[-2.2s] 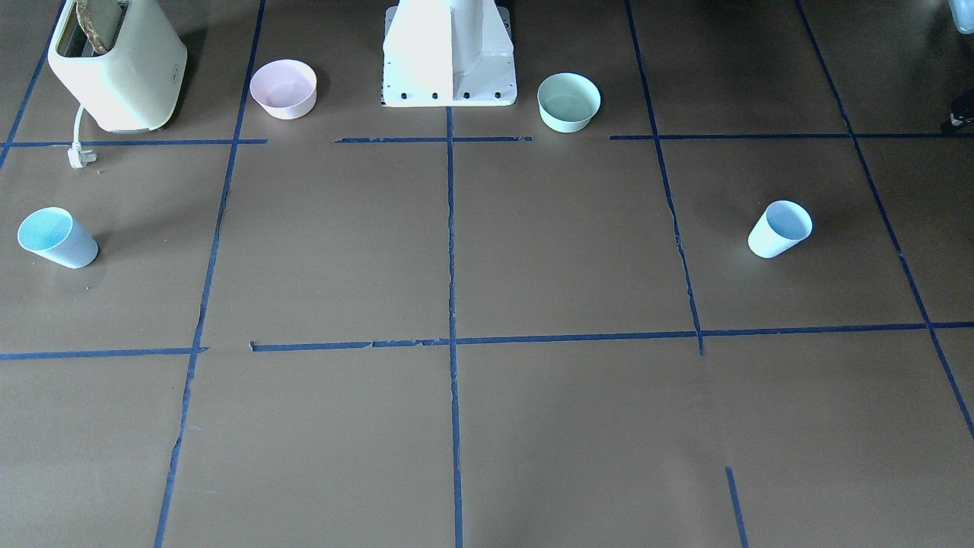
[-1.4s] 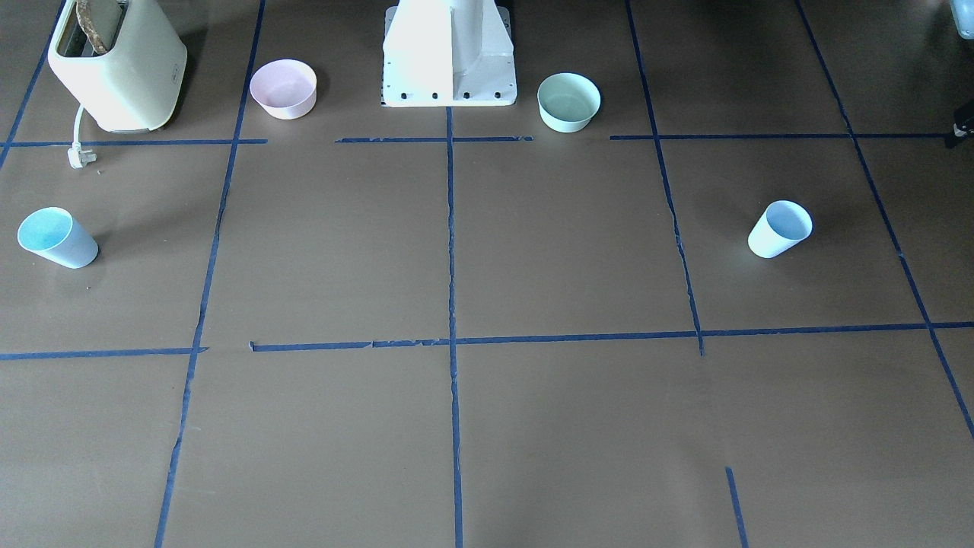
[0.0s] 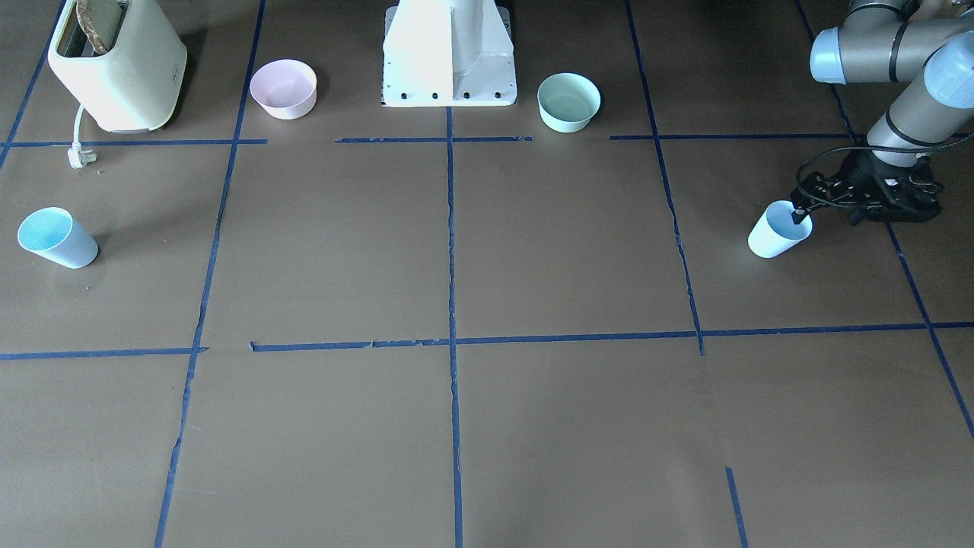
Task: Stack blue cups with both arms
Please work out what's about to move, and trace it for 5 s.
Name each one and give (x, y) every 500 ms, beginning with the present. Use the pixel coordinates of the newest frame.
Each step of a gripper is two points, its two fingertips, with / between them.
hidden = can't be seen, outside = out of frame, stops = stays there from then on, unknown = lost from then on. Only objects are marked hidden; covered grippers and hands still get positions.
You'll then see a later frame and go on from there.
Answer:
light blue cup: (779, 228) (779, 228) (759, 222) (687, 220) (576, 226) (526, 230) (489, 234) (451, 238) (443, 239) stops
robot's left gripper: (844, 225)/(793, 223) (823, 227)/(776, 226) (781, 229)/(774, 229) (712, 234)/(710, 234) (574, 227)/(572, 227) (470, 231)/(468, 231) (470, 235)/(448, 236) (547, 230)/(491, 230) (782, 242)/(720, 230) outside/(955, 200) outside

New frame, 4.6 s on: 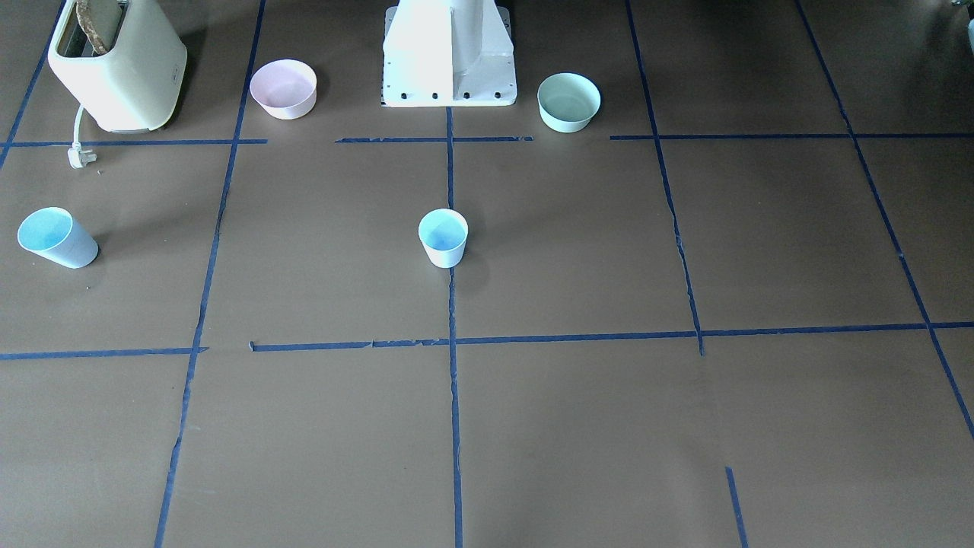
light blue cup: (58, 237) (58, 237) (60, 240) (63, 243) (67, 247) (114, 249) (215, 245) (400, 212) (417, 215) (435, 218) (442, 223)
robot's right gripper: outside outside (5, 231)/outside (23, 232)/outside (18, 244)/(5, 245) (77, 260)/(75, 260) (236, 238)/(234, 238) (379, 207)/(377, 207) (407, 200)/(406, 199) (415, 199)/(413, 199) (430, 207)/(397, 200)

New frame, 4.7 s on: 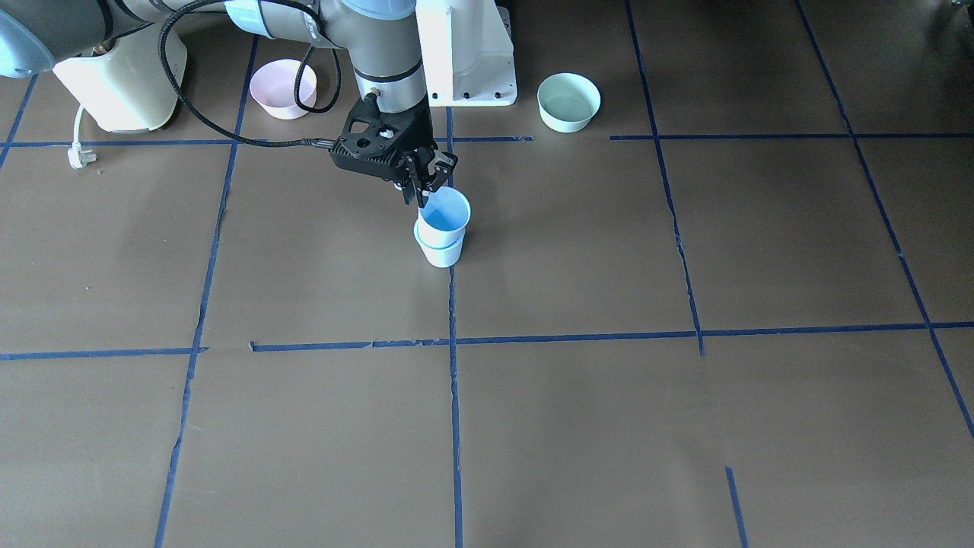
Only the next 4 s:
robot's right gripper: (417, 203)/(411, 202) (433, 208)/(381, 197) (290, 254)/(222, 248) outside outside outside stops

